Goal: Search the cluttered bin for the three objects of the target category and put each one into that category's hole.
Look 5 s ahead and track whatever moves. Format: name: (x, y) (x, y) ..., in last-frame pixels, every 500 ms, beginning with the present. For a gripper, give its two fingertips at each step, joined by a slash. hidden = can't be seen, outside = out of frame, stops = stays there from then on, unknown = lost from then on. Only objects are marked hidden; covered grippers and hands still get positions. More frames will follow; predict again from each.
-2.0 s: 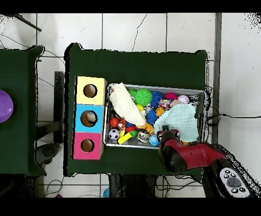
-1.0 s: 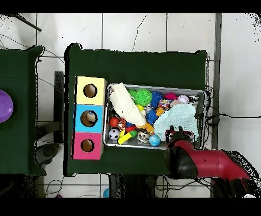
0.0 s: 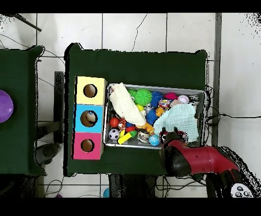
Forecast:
light blue cloth: (179, 123) (179, 123) (179, 123) (179, 121) (178, 120) (178, 119) (178, 120) (176, 121) (169, 122) (156, 120) (145, 121)
long orange toy brick: (166, 115) (166, 115) (166, 115) (166, 113) (163, 109) (162, 106) (161, 108) stops
gripper: (167, 127)/(176, 127) (166, 127)/(174, 126) (166, 127)/(174, 126) (166, 124)/(174, 122) (165, 118)/(172, 117) (170, 114)/(170, 114) (173, 117)/(173, 117) (177, 124)/(177, 124) (172, 124)/(172, 124) (159, 124)/(159, 124) (145, 127)/(145, 127)

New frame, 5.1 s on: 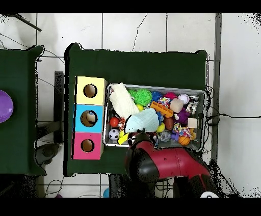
light blue cloth: (143, 122) (141, 123) (139, 123) (139, 123) stops
gripper: (143, 128)/(143, 128) (140, 129)/(140, 129) (138, 129)/(138, 129) (134, 130)/(134, 130) (129, 133)/(137, 133) (138, 132)/(146, 132) (151, 132)/(160, 133) (144, 137)/(152, 137) (141, 140)/(149, 139) (156, 141)/(164, 141) (162, 140)/(170, 140)

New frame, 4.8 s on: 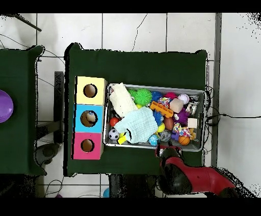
gripper: (161, 140)/(169, 141) (159, 139)/(167, 138) (157, 136)/(165, 136) (163, 135)/(170, 135) (160, 134)/(168, 133) (154, 130)/(162, 129) (158, 130)/(166, 129) (162, 132)/(170, 130) (164, 135)/(172, 133) (167, 139)/(174, 138) (167, 142)/(174, 140)

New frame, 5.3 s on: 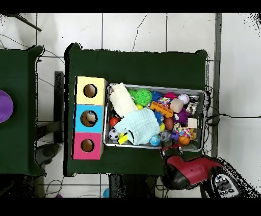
gripper: (165, 141)/(172, 139) (166, 140)/(173, 138) (170, 140)/(177, 138) (171, 140)/(178, 138) (171, 140)/(179, 138) (170, 141)/(178, 140) (167, 142)/(175, 140) (164, 142)/(171, 140) (162, 139)/(170, 137) (166, 137)/(173, 135) (167, 136)/(175, 135)

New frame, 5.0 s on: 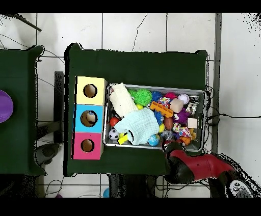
gripper: (167, 136)/(175, 135) (164, 134)/(171, 132) (161, 133)/(169, 132) (162, 132)/(170, 131) (163, 131)/(171, 130) (160, 129)/(168, 127) (158, 127)/(166, 125) (166, 127)/(173, 126) (168, 126)/(175, 125) (157, 127)/(165, 125) (161, 129)/(168, 128)

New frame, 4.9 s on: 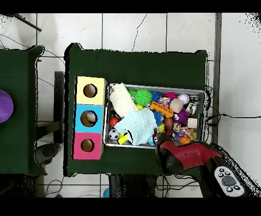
gripper: (159, 129)/(167, 127) (168, 132)/(176, 131) (166, 134)/(174, 133) (164, 135)/(172, 133) (166, 135)/(173, 133) (166, 137)/(174, 135) (162, 141)/(169, 139) (161, 141)/(168, 139) (165, 141)/(172, 139) (165, 141)/(172, 139) (162, 140)/(169, 138)

